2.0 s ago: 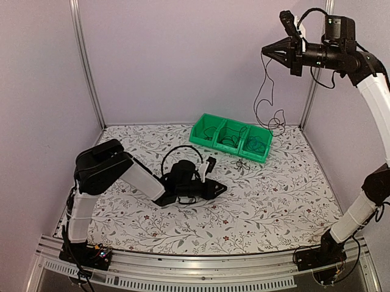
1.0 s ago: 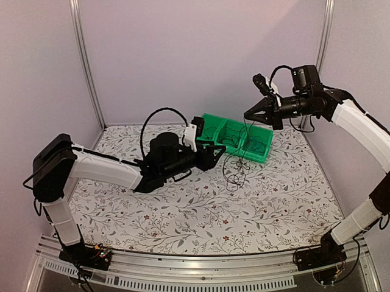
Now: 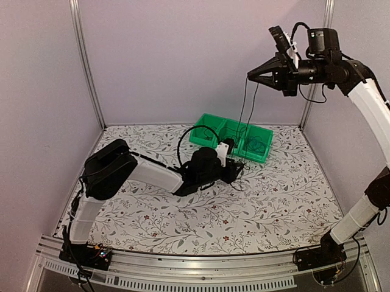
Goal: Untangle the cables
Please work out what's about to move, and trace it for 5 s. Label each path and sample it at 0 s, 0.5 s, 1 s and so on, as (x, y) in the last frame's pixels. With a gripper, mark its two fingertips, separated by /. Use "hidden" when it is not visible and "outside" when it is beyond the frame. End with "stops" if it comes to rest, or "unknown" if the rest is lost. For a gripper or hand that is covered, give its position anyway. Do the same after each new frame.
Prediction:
long black cable: (244, 139) (252, 116) (269, 112) (264, 127) (238, 145) (216, 158) (212, 163) (210, 164) (211, 153) (210, 118) (209, 108)
robot's left gripper: (233, 161)/(242, 165) (221, 170)/(229, 173) (192, 169)/(203, 171) (186, 147)/(197, 150) (195, 138)/(206, 144) (212, 122)/(221, 131) (219, 130)/(226, 136) (219, 132)/(221, 133) (215, 114)/(216, 115) (215, 83)/(215, 83) (205, 69)/(205, 69)
robot's right gripper: (250, 76)/(250, 76) (276, 47)/(276, 47) (292, 37)/(292, 36) (272, 74)/(272, 74) (246, 89)/(246, 89) (219, 113)/(219, 112) (216, 115)/(216, 115) (216, 119)/(216, 118) (232, 121)/(234, 108) (259, 159)/(263, 148) (259, 182)/(262, 173)

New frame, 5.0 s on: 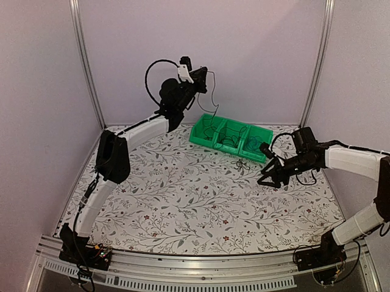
long black cable: (209, 108) (188, 111) (202, 123) (198, 103) (197, 99) (203, 110) (205, 113) (206, 124) (207, 137) stops
short black cable: (242, 165) (242, 165) (242, 165) (242, 165) (242, 165) (237, 175) stops
green three-compartment bin: (231, 138) (231, 138) (231, 138) (232, 138) (232, 140) (229, 148) stops
coiled black cable: (232, 138) (232, 138) (232, 138) (233, 138) (233, 141) (230, 149) stops
coiled blue cable: (255, 145) (255, 145) (255, 145) hidden hidden hidden hidden hidden (256, 159) stops
robot's left gripper: (205, 69)/(205, 69) (193, 71)/(193, 71) (203, 98)/(203, 98) (194, 59)/(194, 59) (200, 55)/(201, 55) (205, 64)/(206, 64) (208, 68)/(209, 68) (210, 88)/(211, 88) (205, 120)/(205, 120) (203, 127)/(203, 127) (208, 127)/(208, 127)
robot's right gripper: (259, 182)/(262, 173) (256, 187)/(259, 179) (253, 163)/(259, 155) (248, 157)/(255, 149) (249, 163)/(251, 158) (245, 175)/(247, 169) (245, 177)/(247, 171) (245, 179)/(247, 171) (251, 163)/(255, 149) (258, 154)/(265, 142) (257, 156)/(263, 144)

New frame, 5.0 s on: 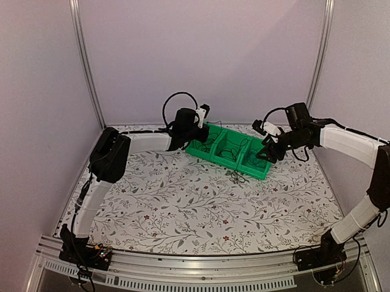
short black cable: (236, 176) (236, 176) (236, 176) (236, 176) (236, 176) (236, 176) (236, 176) (237, 176) (236, 172) (232, 164) (230, 165)
robot's left gripper: (208, 128)/(208, 128) (212, 130)/(212, 130) (210, 140)/(210, 140) (199, 141)/(206, 142) (196, 137)/(204, 140) (203, 152)/(210, 157) (198, 175)/(206, 181) (201, 167)/(209, 172) (212, 176)/(220, 182) (219, 169)/(227, 173) (221, 168)/(224, 166)
robot's right gripper: (257, 156)/(263, 144) (256, 160)/(262, 148) (256, 160)/(262, 148) (256, 160)/(261, 148) (256, 161)/(261, 149) (249, 171)/(252, 160) (239, 188)/(243, 177) (239, 182)/(239, 182) (239, 161)/(239, 160) (239, 165)/(239, 164) (237, 167)/(237, 167)

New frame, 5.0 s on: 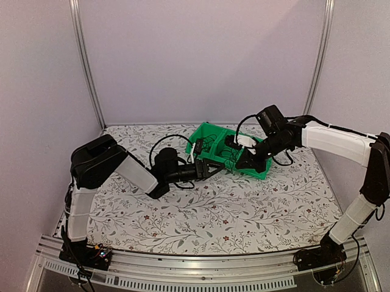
short black cable: (230, 165) (229, 161) (247, 132) (264, 118) (225, 112) (212, 110) (207, 117) (206, 128) (204, 139) (204, 143) (204, 143)
robot's left gripper: (221, 168)/(224, 166) (214, 174)/(214, 174) (200, 167)/(200, 167) (198, 153)/(199, 153) (194, 137)/(194, 137) (175, 154)/(176, 154) (172, 155)/(173, 155) (171, 158)/(173, 158) (171, 158)/(173, 158) (166, 156)/(170, 157) (137, 129)/(155, 133)
robot's right gripper: (237, 167)/(237, 167) (241, 156)/(241, 156) (273, 113)/(273, 113) (268, 109)/(268, 109) (232, 98)/(232, 97) (218, 88)/(218, 88) (211, 116)/(211, 115) (207, 137)/(207, 137) (207, 143)/(212, 135) (223, 142)/(230, 130) (281, 115)/(300, 105)

